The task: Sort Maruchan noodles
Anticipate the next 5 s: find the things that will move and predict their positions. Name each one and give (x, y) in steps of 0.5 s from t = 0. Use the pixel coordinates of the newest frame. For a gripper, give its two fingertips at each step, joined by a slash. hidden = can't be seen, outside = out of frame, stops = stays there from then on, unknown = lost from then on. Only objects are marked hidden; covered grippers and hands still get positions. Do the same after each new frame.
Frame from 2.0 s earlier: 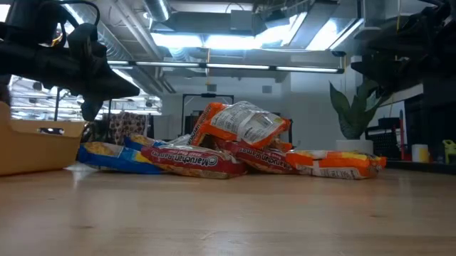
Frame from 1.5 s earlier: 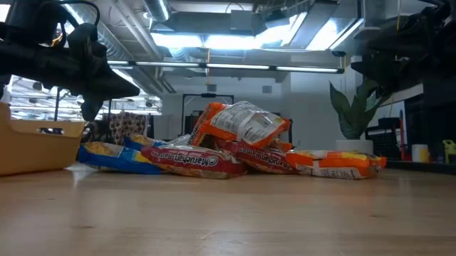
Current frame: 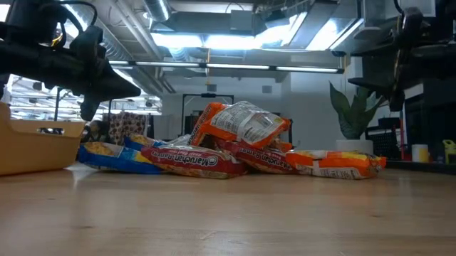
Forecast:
orange Maruchan ramen packet: (210, 128) (210, 128) (210, 128) (210, 128) (210, 128) (210, 128) (210, 129) (213, 133) (211, 135) stops
robot's left gripper: (142, 92)/(142, 92) (144, 84)/(144, 84) outside outside outside (220, 59)/(222, 44) (224, 113)/(228, 104) (223, 134)/(229, 128) (214, 144)/(220, 140) (216, 142)/(221, 138) (217, 141)/(223, 136)
robot's right gripper: (349, 57)/(348, 81) (349, 57)/(348, 81) (336, 25)/(336, 49) (289, 80)/(294, 98) (257, 103)/(263, 120) (269, 111)/(280, 129) (270, 108)/(280, 128) (270, 99)/(279, 126) (259, 118)/(279, 138) (240, 120)/(263, 145) (245, 123)/(251, 131)

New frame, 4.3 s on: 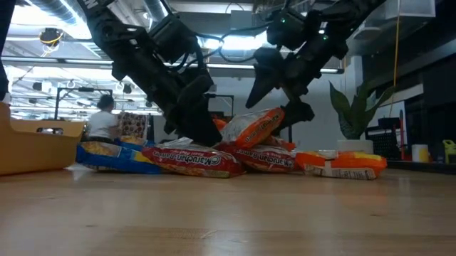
orange Maruchan ramen packet: (252, 128) (254, 128) (249, 105) (232, 56) hidden hidden hidden hidden hidden hidden hidden
robot's left gripper: (215, 143)/(220, 139) (216, 142)/(222, 138) (217, 114)/(222, 104) (181, 0)/outside outside outside outside outside outside outside outside
robot's right gripper: (246, 110)/(267, 135) (243, 126)/(259, 143) (244, 101)/(249, 108) (231, 58)/(236, 69) outside/(210, 4) outside outside outside outside outside outside

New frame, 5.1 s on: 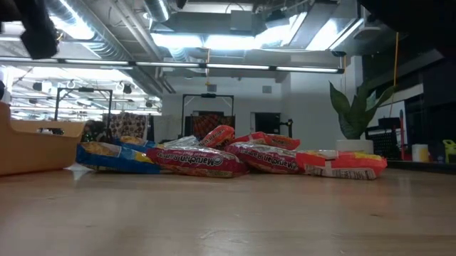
robot's left gripper: outside outside (176, 63)/(180, 49) (180, 116)/(185, 106) (177, 151)/(180, 147) (181, 157)/(184, 154) (183, 156)/(186, 153) (183, 154)/(186, 151) (178, 71)/(180, 64) outside outside
robot's right gripper: outside (157, 49)/(173, 61) (235, 62)/(251, 65) (220, 81)/(237, 92) (222, 118)/(243, 131) (210, 121)/(234, 136) (203, 134)/(222, 148) (209, 140)/(215, 144) (192, 107)/(195, 110) (115, 9)/(119, 16) outside

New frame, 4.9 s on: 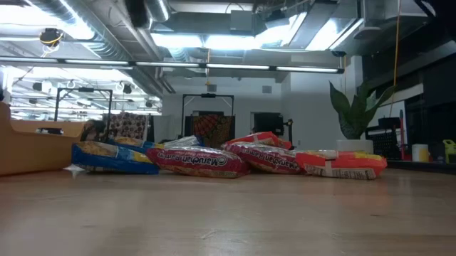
robot's left gripper: outside outside outside outside outside outside (104, 7)/outside (103, 15)/(104, 7) (104, 16)/(105, 9) (107, 18)/(108, 11) outside
robot's right gripper: outside outside outside outside outside outside outside/(5, 8) outside/(11, 122) outside outside outside

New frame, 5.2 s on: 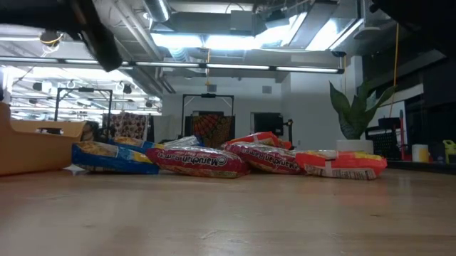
robot's left gripper: outside outside outside (21, 26)/outside outside outside outside outside outside stops

